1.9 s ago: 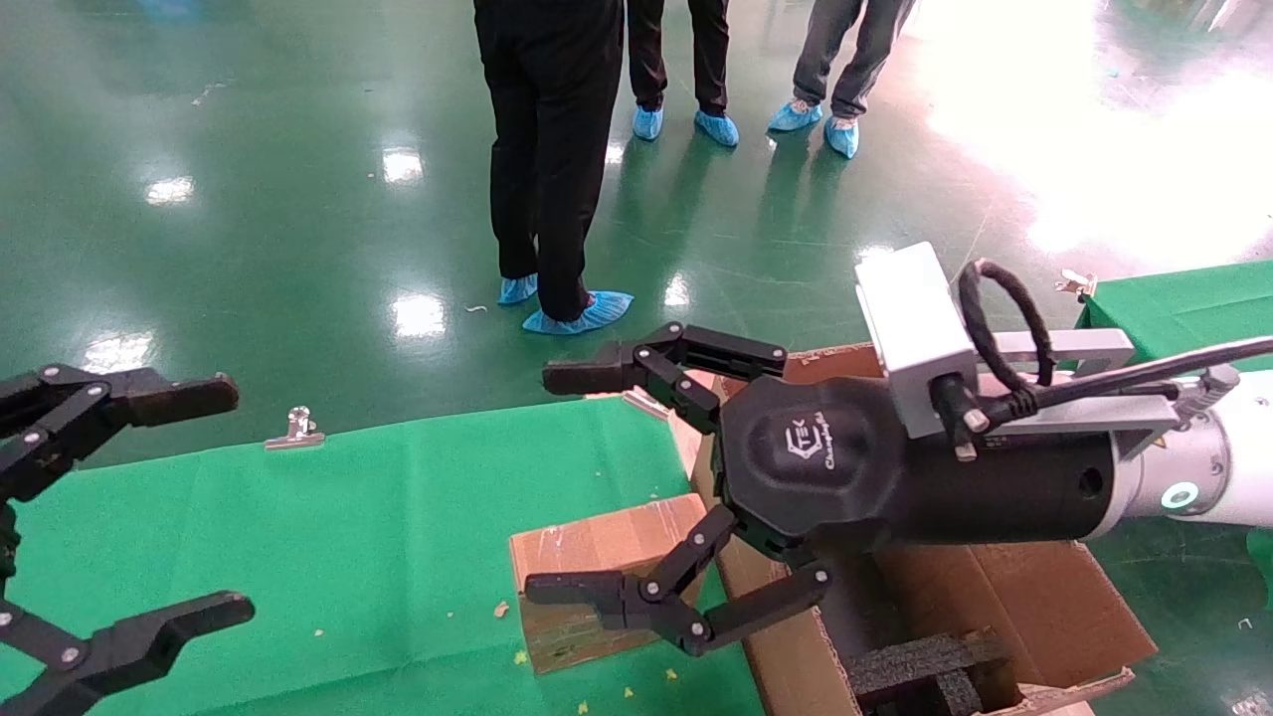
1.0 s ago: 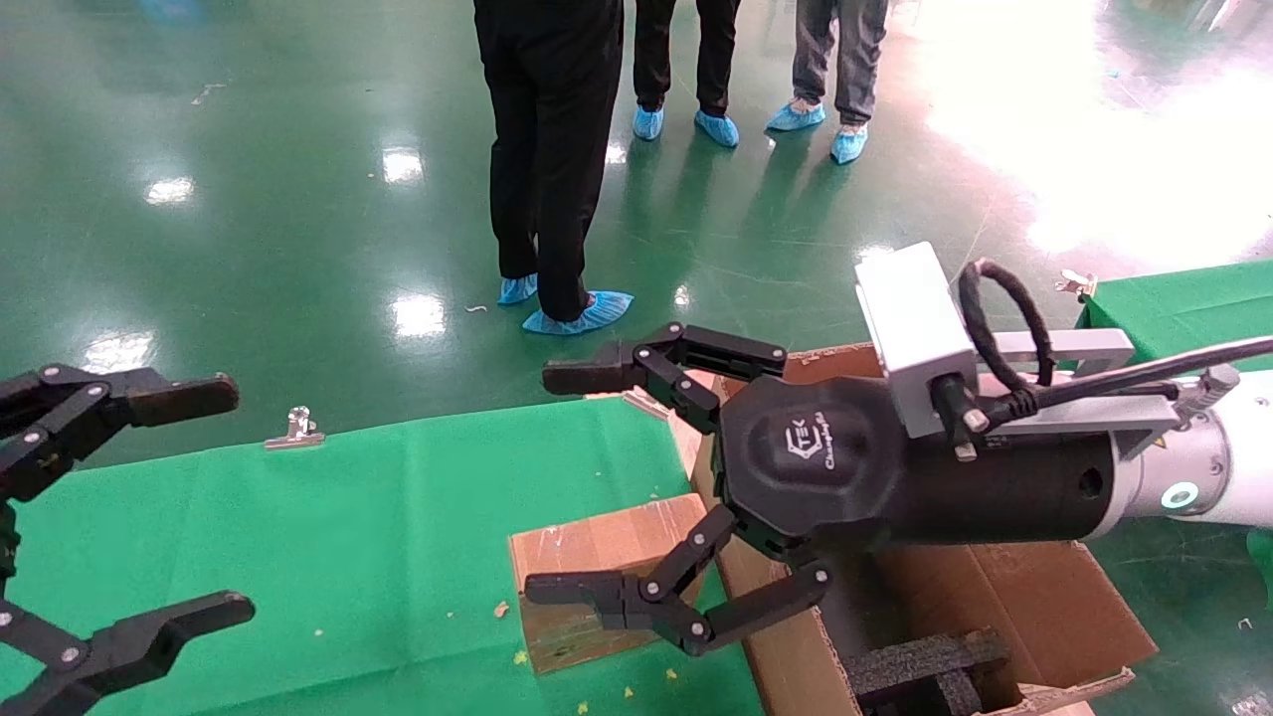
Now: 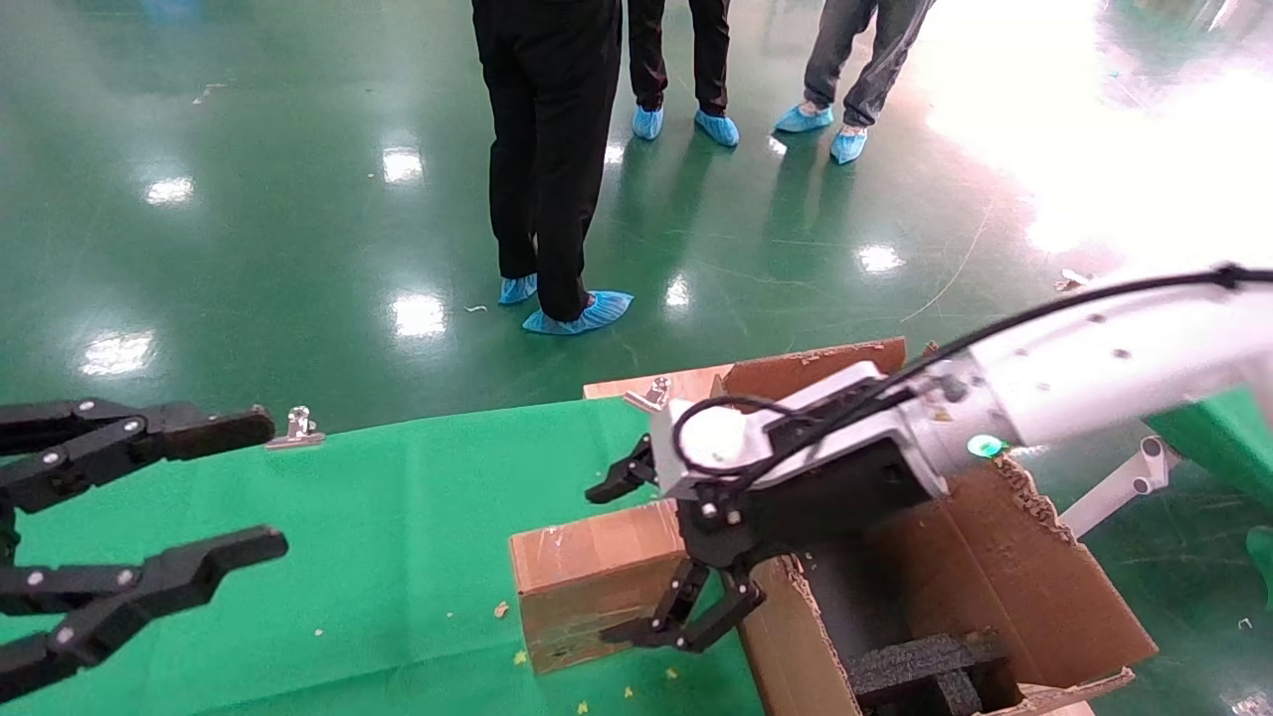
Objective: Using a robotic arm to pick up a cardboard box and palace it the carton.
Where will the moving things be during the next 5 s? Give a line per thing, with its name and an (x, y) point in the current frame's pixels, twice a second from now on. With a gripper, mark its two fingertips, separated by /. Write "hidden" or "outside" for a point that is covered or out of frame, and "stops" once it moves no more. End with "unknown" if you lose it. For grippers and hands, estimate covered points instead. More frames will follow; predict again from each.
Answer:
small brown cardboard box: (609, 583) (609, 583) (609, 583) (609, 583) (609, 583) (615, 562) (615, 455) (666, 235) (835, 284) (945, 434) (1000, 477)
robot's left gripper: (117, 580)/(107, 453) (132, 532)/(128, 487) (133, 513)/(132, 503) (133, 523)/(130, 494) (124, 564)/(116, 463) (98, 612)/(87, 436) (84, 630)/(74, 429) stops
robot's right gripper: (598, 627)/(583, 515) (619, 591)/(593, 501) (641, 574)/(607, 494) (633, 566)/(600, 487) (630, 566)/(602, 500) (621, 551)/(606, 514) (632, 426)/(625, 404) (703, 254)/(700, 231) (875, 284)/(873, 263) (973, 418)/(972, 398) (994, 443)/(1001, 430)

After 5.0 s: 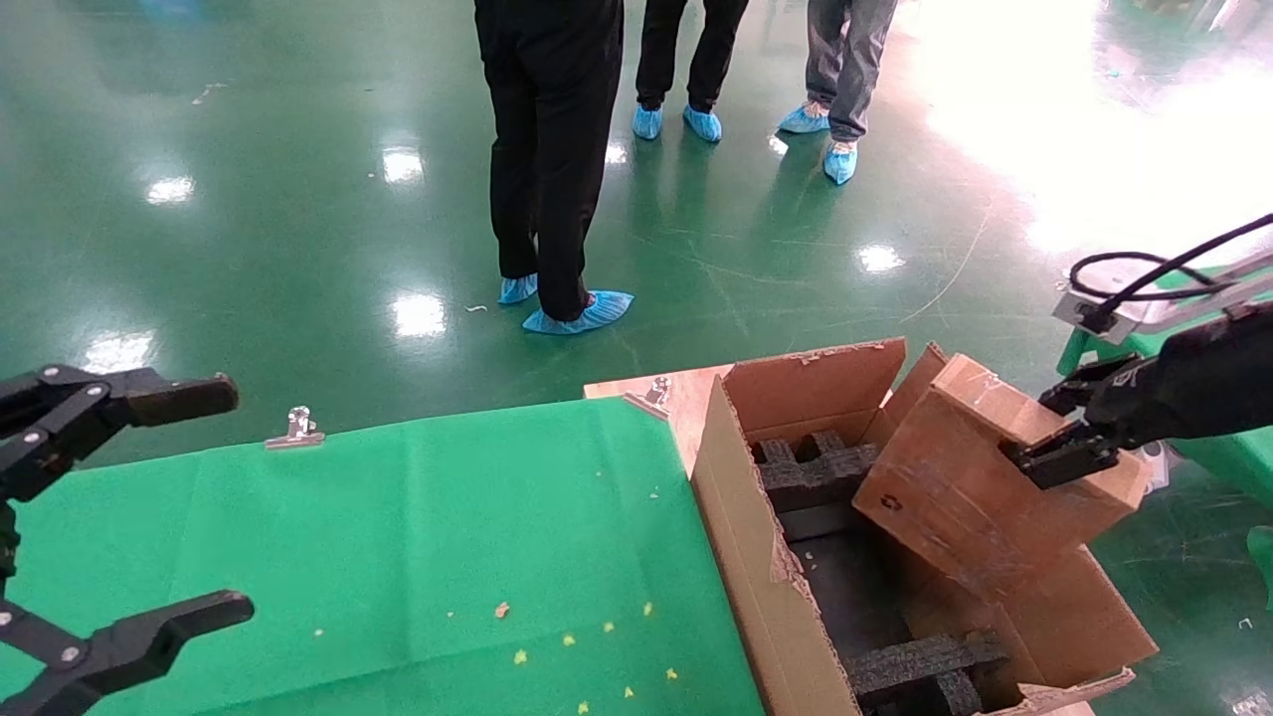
small brown cardboard box: (1000, 477) (987, 505) (987, 511) (987, 516) (971, 525) (955, 535) (943, 543) (941, 555) (940, 557) (933, 562) (919, 568)
robot's right gripper: (994, 443)/(1001, 430) (999, 458)/(1010, 451) (1006, 471)/(1020, 465) (992, 483)/(1007, 478) (971, 494)/(985, 489) (953, 503)/(965, 498) (940, 522)/(952, 517) (939, 541)/(950, 536) (934, 548)/(946, 542) (931, 547)/(951, 536) (923, 528)/(961, 505)

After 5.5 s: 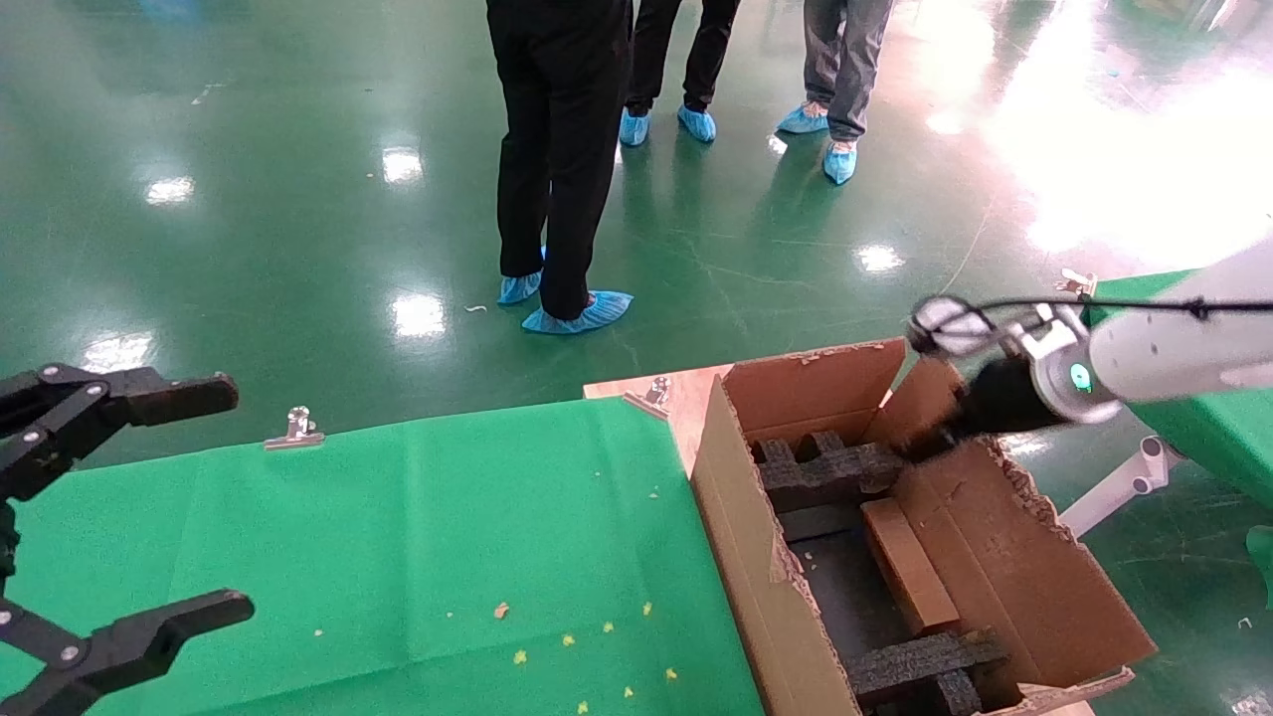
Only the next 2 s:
robot's right gripper: (899, 448)/(943, 406) (770, 346)/(799, 277) (718, 345)/(742, 270) (641, 403)/(666, 326) (558, 463)/(584, 373)

